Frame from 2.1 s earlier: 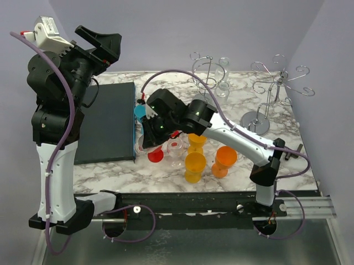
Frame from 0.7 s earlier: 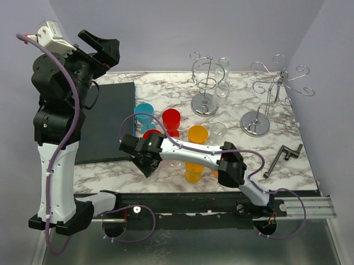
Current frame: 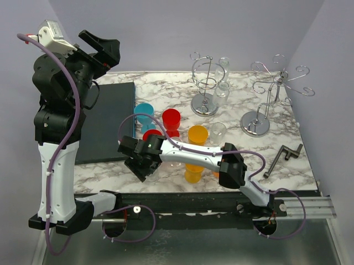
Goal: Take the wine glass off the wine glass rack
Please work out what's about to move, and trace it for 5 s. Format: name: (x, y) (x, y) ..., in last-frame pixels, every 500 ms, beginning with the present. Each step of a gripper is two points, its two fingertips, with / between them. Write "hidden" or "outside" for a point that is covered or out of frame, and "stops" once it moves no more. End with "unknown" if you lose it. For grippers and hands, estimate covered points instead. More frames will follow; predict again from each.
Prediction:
robot's left gripper: (96, 53)/(116, 40) (98, 53)/(117, 40) (100, 53)/(119, 40) (106, 52)/(124, 39) (123, 61)/(139, 49) (130, 66)/(144, 54) stops
robot's right gripper: (142, 181)/(151, 172) (137, 179)/(148, 170) (134, 167)/(147, 157) (166, 102)/(182, 100) (202, 81)/(215, 86) (215, 79)/(226, 86) (221, 79)/(232, 86) (224, 80)/(234, 87) (224, 82)/(232, 89) (225, 82)/(229, 86) (226, 82)/(228, 84)

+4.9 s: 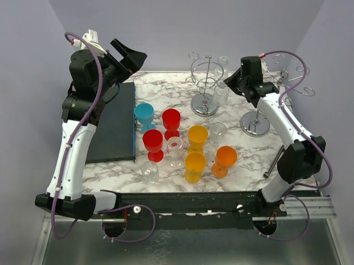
clear wine glass: (221, 93) (220, 94) (220, 94) (220, 94) (220, 94) (220, 94) (219, 94) (220, 94) (222, 95) (227, 97) (228, 97)

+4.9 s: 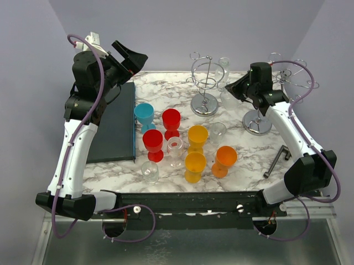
clear wine glass: (228, 97) (228, 97) (227, 97) (224, 96) (217, 86) (208, 71) (191, 61) (182, 57) (178, 56) stops
robot's left gripper: (132, 67)/(146, 56) (132, 67)/(146, 56) (134, 68)/(148, 56) (139, 70)/(151, 59) (145, 78)/(156, 66) (155, 79)/(161, 67) (165, 73)/(166, 62) (172, 67)/(169, 60) (172, 66)/(165, 62) (169, 63)/(166, 62) (170, 62)/(167, 61)
robot's right gripper: (227, 88)/(227, 88) (227, 88)/(227, 88) (226, 90)/(226, 90) (223, 88)/(223, 88) (218, 87)/(218, 87) (211, 62)/(211, 62) (197, 50)/(197, 50) (190, 47)/(190, 47) (189, 46)/(188, 46) (188, 45)/(188, 46) (193, 46)/(193, 47)

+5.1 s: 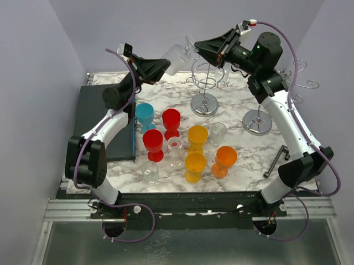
clear wine glass: (179, 57) (177, 56) (153, 48) (146, 68) (146, 86) (146, 94) (147, 96) (147, 96) (147, 96) hidden hidden
robot's left gripper: (169, 60)/(167, 59) (168, 55)/(168, 55) (152, 45)/(152, 45) (149, 68)/(149, 68) (152, 86)/(152, 86) (152, 94)/(152, 94) (150, 94)/(152, 94) (149, 92)/(153, 92) (147, 89)/(155, 88) (146, 76)/(155, 74) (171, 81)/(178, 77)
robot's right gripper: (194, 46)/(194, 49) (197, 50)/(201, 60) (210, 54)/(220, 64) (210, 65)/(224, 73) (208, 69)/(224, 77) (207, 72)/(224, 80) (206, 71)/(223, 79) (206, 69)/(223, 78) (208, 62)/(226, 70) (210, 62)/(228, 69) (210, 55)/(225, 59)

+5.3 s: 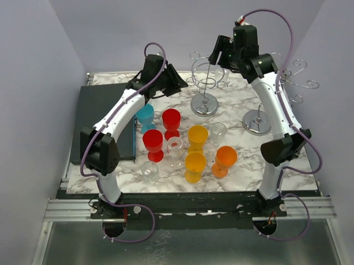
clear wine glass: (222, 70) (222, 70) (222, 70) (223, 70) (223, 72) (222, 74) (218, 76) (210, 77) (204, 78) (202, 78) (200, 78)
chrome spiral glass rack: (206, 86) (206, 86) (206, 86) (206, 85) (205, 85) (202, 84) (196, 84) (188, 84) (182, 83) (180, 83) (178, 83)
robot's left gripper: (180, 89)/(187, 85) (187, 86)/(191, 82) (191, 85)/(192, 83) (192, 84)/(192, 84) (187, 80)/(187, 80) (182, 77)/(182, 77) (174, 73)/(174, 73) (163, 71)/(163, 71) (157, 71)/(157, 71) (154, 71)/(154, 71) (152, 71)/(152, 71)
robot's right gripper: (210, 59)/(224, 62) (210, 58)/(224, 61) (209, 58)/(222, 61) (209, 58)/(222, 60) (209, 58)/(222, 60) (209, 58)/(222, 60) (209, 58)/(222, 61) (207, 60)/(220, 63) (203, 64)/(215, 67) (200, 68)/(211, 71) (200, 66)/(208, 70)

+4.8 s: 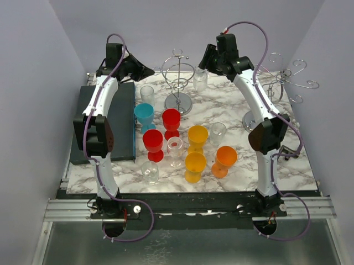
clear wine glass: (200, 78) (200, 78) (200, 78) (200, 77) (208, 77) (211, 75) (213, 72) (213, 68) (202, 64) (189, 59) (185, 57)
robot's left gripper: (152, 71)/(152, 71) (152, 72)/(152, 72) (151, 72)/(151, 72) (149, 71)/(149, 71) (149, 71)/(149, 71) (148, 71)/(149, 71) (142, 66)/(146, 59) (137, 63)/(143, 53) (160, 71)/(164, 62) (176, 75)/(179, 70) (177, 72)/(179, 67)
robot's right gripper: (200, 66)/(210, 69) (198, 68)/(205, 71) (200, 69)/(203, 70) (201, 68)/(203, 68) (205, 67)/(206, 67) (207, 66)/(207, 66) (209, 61)/(209, 61) (210, 59)/(210, 59) (201, 50)/(202, 50) (194, 48)/(194, 48) (194, 42)/(194, 43)

